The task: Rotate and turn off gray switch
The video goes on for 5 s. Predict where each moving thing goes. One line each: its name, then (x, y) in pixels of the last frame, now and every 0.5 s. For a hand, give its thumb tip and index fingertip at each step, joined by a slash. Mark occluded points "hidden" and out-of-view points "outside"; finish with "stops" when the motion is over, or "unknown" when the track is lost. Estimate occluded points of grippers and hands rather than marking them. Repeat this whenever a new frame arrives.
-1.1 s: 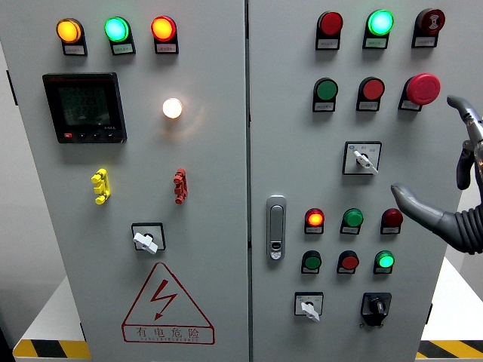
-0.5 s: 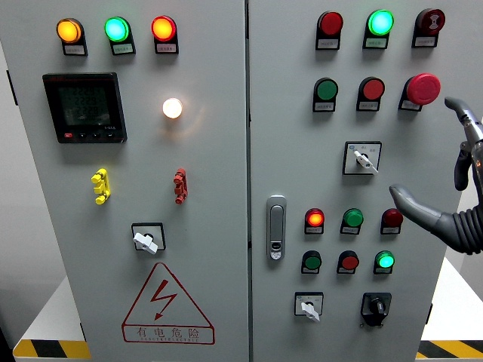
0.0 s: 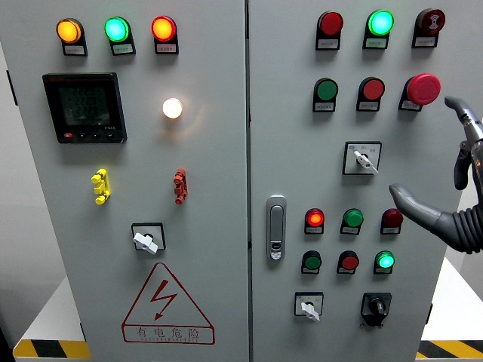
gray five-fingered robot hand: (392, 188)/(447, 100) (392, 188)/(444, 111) (375, 183)/(415, 140) (361, 181)/(397, 159) (351, 181)/(387, 163) (345, 181)/(382, 166) (341, 181)/(378, 167) (337, 177)/(375, 167) (336, 176)/(374, 167) stops

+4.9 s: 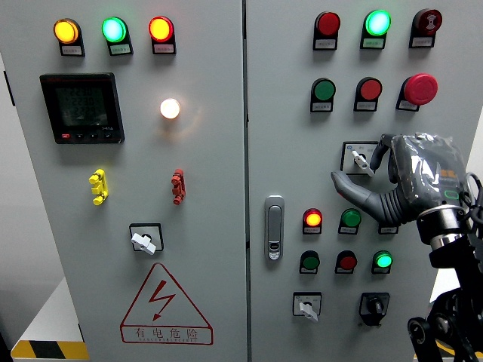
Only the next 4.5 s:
gray five-fingered robot hand: (334, 175)/(374, 167) (335, 173)/(373, 167) (346, 162)/(373, 167) (350, 157)/(372, 168) (351, 156)/(372, 170) (356, 156)/(371, 172) (367, 151)/(376, 164) (378, 154)/(387, 144) (377, 180)/(408, 126) (378, 199)/(426, 112)

